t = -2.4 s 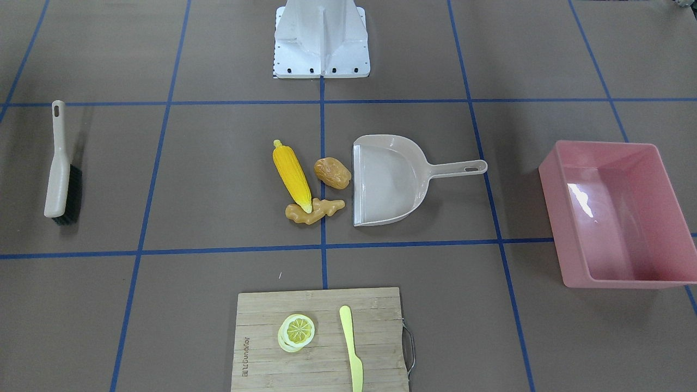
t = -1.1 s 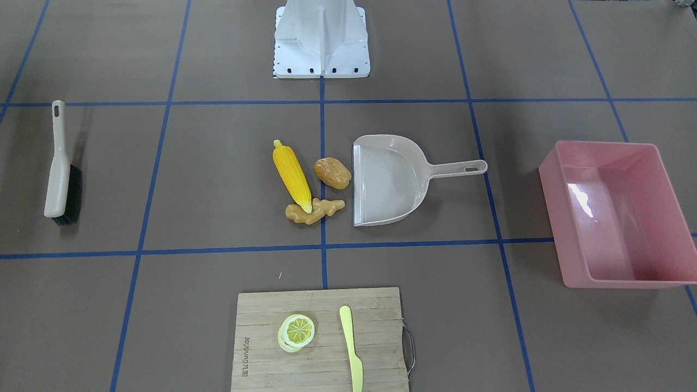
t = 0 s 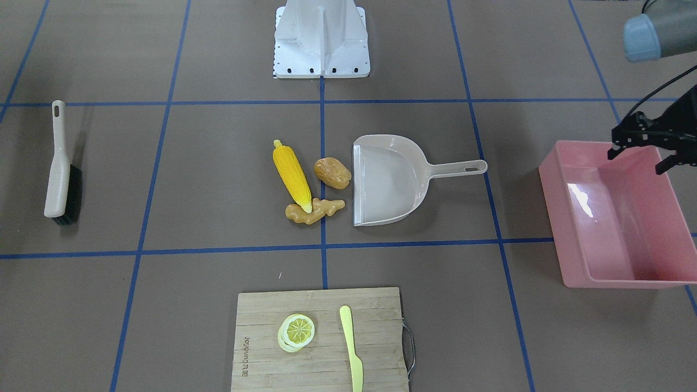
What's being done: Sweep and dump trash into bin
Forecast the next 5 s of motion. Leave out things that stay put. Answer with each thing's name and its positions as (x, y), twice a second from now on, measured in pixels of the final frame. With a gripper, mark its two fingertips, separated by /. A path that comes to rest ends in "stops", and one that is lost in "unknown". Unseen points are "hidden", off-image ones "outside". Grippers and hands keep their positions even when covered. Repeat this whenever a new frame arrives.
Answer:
white hand brush: (61, 174) (61, 174) (61, 174) (61, 174) (61, 174) (61, 174) (61, 174) (61, 174) (60, 176) (64, 178) (120, 182)
robot's left gripper: (652, 170)/(608, 157) (564, 170)/(525, 149) (528, 173)/(494, 145) (510, 173)/(483, 141) (496, 179)/(475, 146) (470, 182)/(454, 149) (474, 192)/(462, 160) (470, 192)/(460, 160) (465, 191)/(456, 159) stops
robot's right gripper: outside (3, 124)/outside (46, 124)/(2, 131) (71, 129)/(30, 136) (86, 132)/(47, 139) (87, 132)/(57, 137) (82, 131)/(57, 136) (78, 133)/(58, 136) (65, 135)/(54, 137) (77, 134)/(66, 136) (129, 146)/(116, 149)

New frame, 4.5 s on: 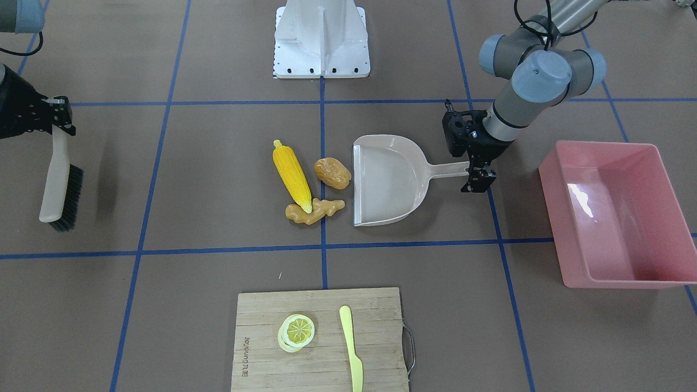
white hand brush: (60, 177) (116, 182) (172, 186) (203, 177) (229, 166) (252, 163) (272, 170) (288, 170) (303, 168) (317, 167) (332, 167)
yellow corn cob: (292, 176) (292, 176) (292, 176) (292, 176) (292, 176) (293, 176) (297, 175) (308, 173) (321, 171) (335, 169) (351, 167)
brown potato: (332, 172) (332, 172) (332, 172) (332, 172) (332, 172) (332, 172) (332, 172) (339, 170) (347, 167) (356, 164) (370, 161)
tan ginger root: (314, 211) (314, 211) (314, 211) (314, 211) (314, 211) (314, 211) (315, 211) (325, 211) (338, 211) (351, 211) (366, 211)
robot's right gripper: (74, 133)/(63, 135) (124, 145)/(112, 148) (180, 141)/(168, 142) (226, 130)/(215, 129) (246, 122)/(235, 122) (259, 128)/(249, 128) (278, 137)/(268, 137) (297, 140)/(286, 140) (308, 136)/(298, 136) (322, 134)/(312, 135) (336, 136)/(326, 137)

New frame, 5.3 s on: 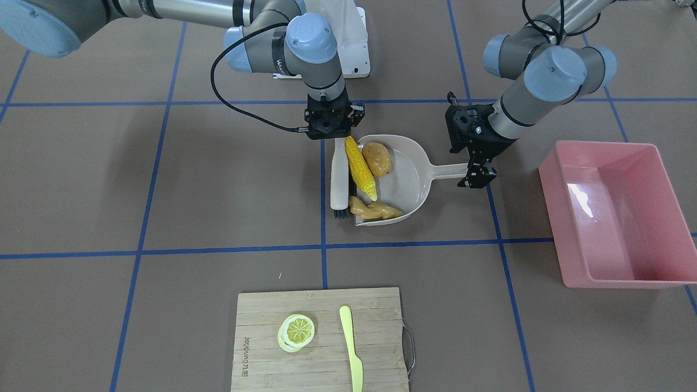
white hand brush: (340, 168) (353, 163) (359, 161) (364, 160) (335, 153) (296, 144) (260, 139) (237, 141) (224, 143) (209, 145) (185, 143)
white dustpan: (401, 179) (401, 179) (401, 179) (401, 179) (401, 179) (401, 179) (401, 182) (403, 188) (404, 191) stops
yellow corn cob: (360, 167) (376, 162) (379, 163) (381, 163) (380, 163) (380, 163) (378, 166) (377, 173) (379, 176) stops
brown potato: (377, 159) (391, 156) (396, 157) (401, 158) (402, 159) (403, 159) (402, 162) (401, 166) (401, 169) stops
tan ginger root: (375, 210) (388, 203) (390, 203) (392, 203) (391, 203) (390, 203) (390, 207) (393, 214) (395, 217) stops
robot's left gripper: (458, 186)/(451, 156) (460, 186)/(453, 158) (463, 189)/(455, 161) (464, 190)/(456, 163) (466, 191)/(458, 166) (464, 187)/(460, 173) (464, 184)/(462, 177) stops
robot's right gripper: (346, 135)/(337, 136) (363, 131)/(353, 132) (378, 127)/(368, 128) (382, 125)/(372, 127) (357, 111)/(346, 112) (309, 100)/(299, 101) (267, 100)/(256, 100) (247, 103)/(236, 103) (241, 104)/(230, 104) (216, 105)/(205, 105) (202, 106)/(190, 106)

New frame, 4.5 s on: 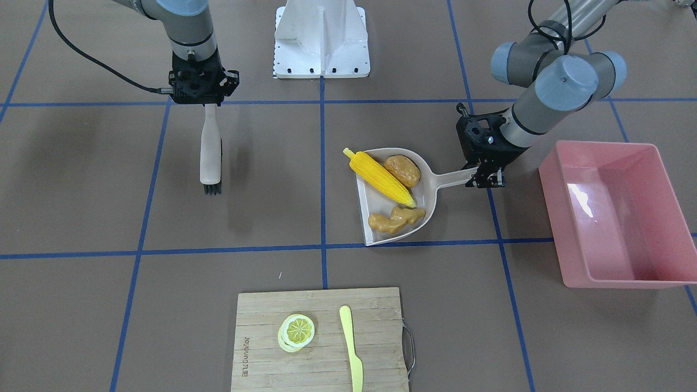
white hand brush: (211, 145) (187, 143) (163, 141) (141, 144) (125, 158) (109, 172) (107, 180) (114, 185) stops
white dustpan: (405, 194) (402, 196) (399, 198) (402, 202) (418, 213) (435, 223) (491, 222) (574, 214) (622, 197) (656, 176) (683, 162)
yellow corn cob: (380, 179) (376, 181) (373, 183) (374, 187) (386, 198) (399, 209) (451, 209) (531, 202) (582, 187) (621, 168) (632, 177)
brown potato: (402, 171) (398, 172) (395, 173) (396, 177) (408, 186) (420, 195) (471, 192) (548, 183) (598, 166) (637, 147) (662, 149)
tan ginger root: (396, 220) (394, 222) (392, 223) (395, 228) (412, 240) (430, 252) (489, 250) (575, 240) (624, 221) (657, 199) (646, 213)
robot's left gripper: (464, 181)/(464, 180) (464, 181)/(463, 180) (459, 181)/(459, 180) (454, 180)/(453, 179) (447, 177)/(447, 176) (473, 186)/(472, 185) (559, 187)/(558, 186) (642, 164)/(641, 163) (685, 131)/(683, 130) outside outside
robot's right gripper: (218, 105)/(207, 105) (203, 106)/(191, 106) (185, 104)/(173, 104) (141, 98)/(128, 99) (116, 119)/(103, 120) (113, 134)/(101, 134) (121, 142)/(110, 143) (129, 146)/(118, 147) (130, 146)/(118, 147) (138, 146)/(101, 148) (99, 165)/(55, 166)

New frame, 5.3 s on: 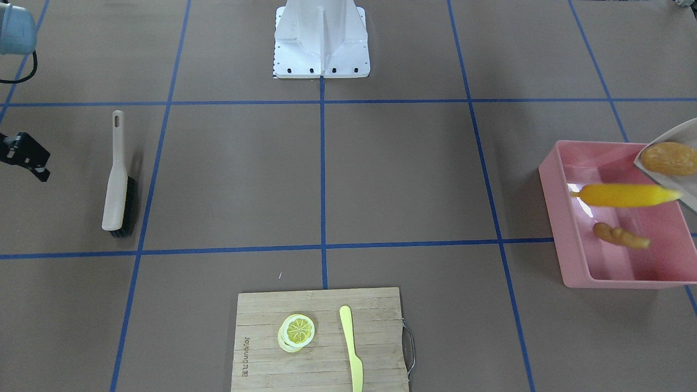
white dustpan: (695, 158) (695, 156) (664, 155) (584, 156) (511, 161) (438, 167) (412, 169) (395, 170) (377, 172) stops
yellow corn cob: (625, 195) (623, 227) (621, 247) stops
brown potato: (670, 159) (612, 170) (576, 176) stops
tan ginger root: (620, 236) (600, 244) (586, 249) stops
robot's left gripper: outside outside outside (664, 126)/(663, 125) (561, 155)/(561, 153) (497, 162)/(497, 161) (465, 168)/(465, 167) (435, 165)/(435, 164) (431, 162)/(431, 161) (430, 162)/(429, 160) (436, 174)/(432, 143)
robot's right gripper: (47, 178)/outside outside outside outside outside outside outside outside outside outside outside

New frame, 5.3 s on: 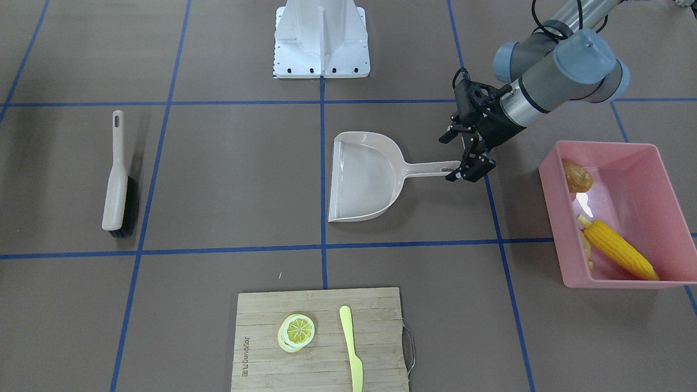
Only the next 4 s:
robot's left gripper: (447, 180)/(440, 146) (557, 220)/(529, 184) outside/(666, 185) outside outside outside outside stops

